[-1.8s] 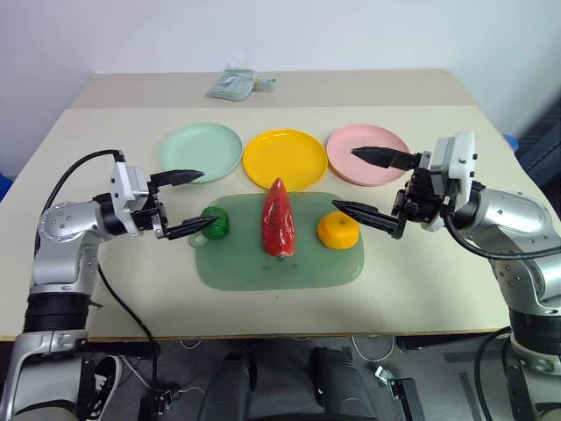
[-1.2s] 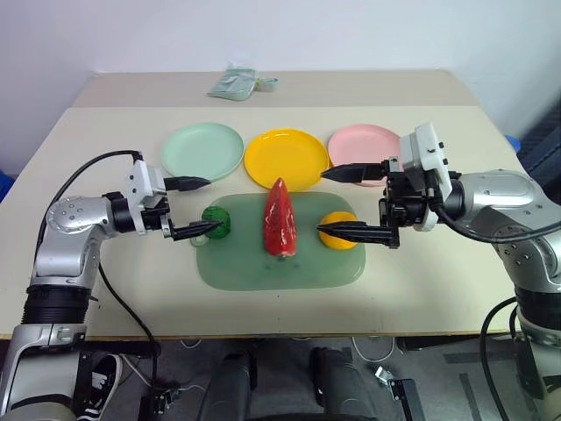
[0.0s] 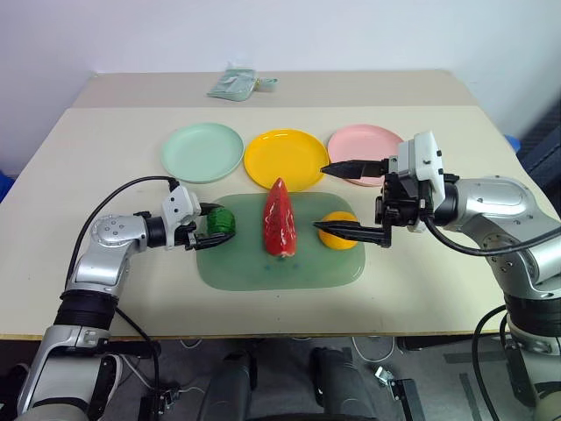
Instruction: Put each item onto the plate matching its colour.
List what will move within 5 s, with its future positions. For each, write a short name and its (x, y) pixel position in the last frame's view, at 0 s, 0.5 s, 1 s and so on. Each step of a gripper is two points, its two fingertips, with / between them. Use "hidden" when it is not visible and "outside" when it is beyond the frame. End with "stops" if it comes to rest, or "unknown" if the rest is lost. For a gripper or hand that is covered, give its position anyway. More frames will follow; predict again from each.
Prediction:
green round vegetable: (220, 223) (195, 131) (193, 160) (194, 165) (197, 167) (198, 167) (198, 167) (195, 168) (189, 169) stops
red watermelon slice: (279, 221) (279, 221) (279, 221) (277, 221) (278, 221) (279, 221) (279, 221) (276, 221) (272, 222) (270, 222) (295, 195)
left gripper: (224, 207)/(236, 233) (189, 120)/(215, 129) (189, 150)/(209, 143) (208, 132)/(231, 150) (211, 165)/(223, 195) (212, 178)/(222, 213) (220, 182)/(224, 220) (222, 180)/(226, 220) (220, 181)/(224, 220) (221, 188)/(224, 228) (222, 178)/(230, 215)
right gripper: (319, 169)/(312, 225) (324, 125)/(302, 165) (319, 129)/(295, 168) (322, 135)/(300, 175) (312, 138)/(285, 171) (317, 145)/(285, 165) (302, 173)/(272, 189) (286, 190)/(257, 202) (278, 203)/(249, 219) (278, 206)/(252, 227) (303, 183)/(283, 199)

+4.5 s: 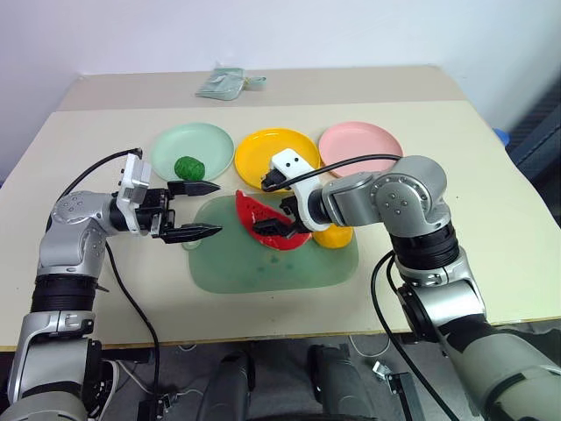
red watermelon slice: (270, 222) (295, 195) (328, 162) (360, 129) (359, 137) (354, 149) stops
orange: (332, 229) (332, 229) (332, 229) (332, 229) (332, 229) (332, 229) (335, 229) (323, 213) (299, 184) (286, 174) (278, 168)
left gripper: (221, 188)/(224, 228) (222, 178)/(230, 215) (224, 167)/(237, 200) (225, 155)/(245, 185) (230, 152)/(252, 181) (227, 162)/(245, 196) (224, 192)/(232, 231) (224, 185)/(236, 223) (216, 172)/(235, 207) (209, 173)/(230, 206) (209, 179)/(228, 214)
right gripper: (278, 206)/(252, 227) (303, 183)/(283, 199) (336, 152)/(322, 164) (368, 122)/(360, 129) (366, 131)/(358, 138) (349, 97)/(318, 117) (329, 207)/(315, 240) (321, 193)/(305, 223) (304, 160)/(283, 188) (297, 132)/(273, 160) (312, 142)/(291, 178)

